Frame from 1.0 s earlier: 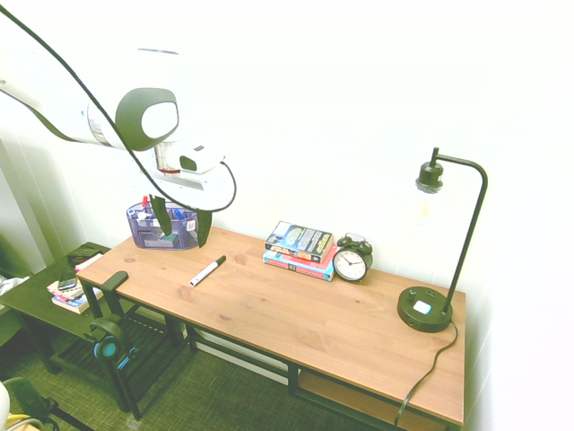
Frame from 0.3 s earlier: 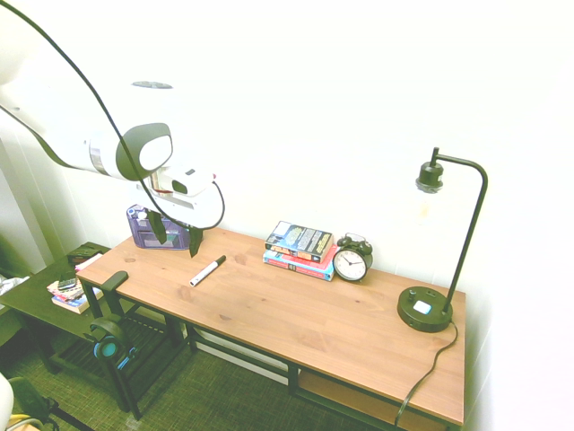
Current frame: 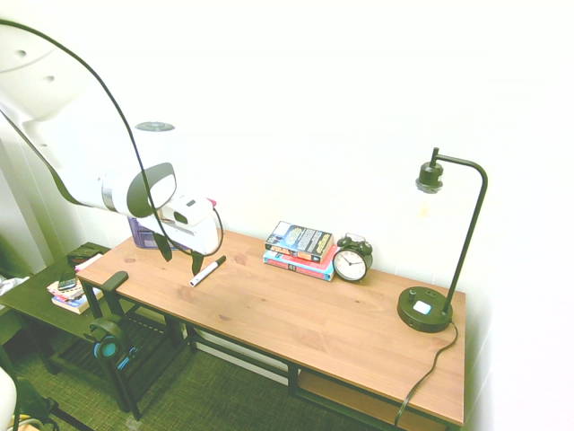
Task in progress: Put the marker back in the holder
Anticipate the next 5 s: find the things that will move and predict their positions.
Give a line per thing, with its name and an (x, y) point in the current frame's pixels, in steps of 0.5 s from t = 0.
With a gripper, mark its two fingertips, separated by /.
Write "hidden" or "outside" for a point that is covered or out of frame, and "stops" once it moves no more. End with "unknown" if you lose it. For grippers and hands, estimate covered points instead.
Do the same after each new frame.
white marker with black cap: (208, 270) (208, 270) (208, 270) (209, 271) (209, 271) (170, 228) (144, 182) (154, 172) (158, 181) hidden hidden
gripper: (197, 271)/(172, 258) (205, 272)/(182, 259) (208, 277)/(186, 264) (207, 285)/(190, 274) (203, 283)/(196, 279) (183, 262)/(180, 260) (122, 182)/(121, 180) (146, 167)/(146, 164) (145, 166)/(147, 164) (149, 179)/(151, 176) (157, 189)/(159, 187)

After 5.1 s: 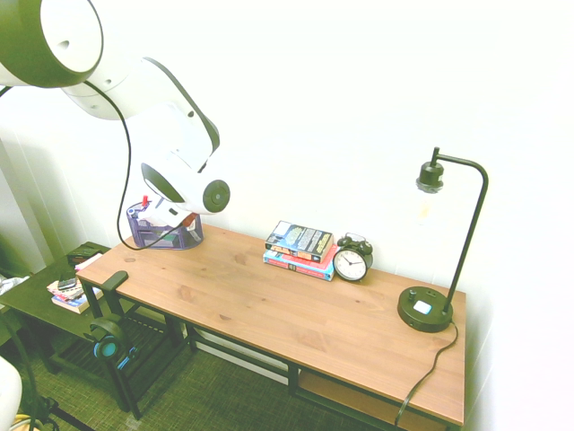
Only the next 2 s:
gripper: (158, 190)/(159, 187) (159, 185)/(161, 183) (156, 185)/(158, 183) (164, 186)/(166, 183) (170, 187)/(172, 185)

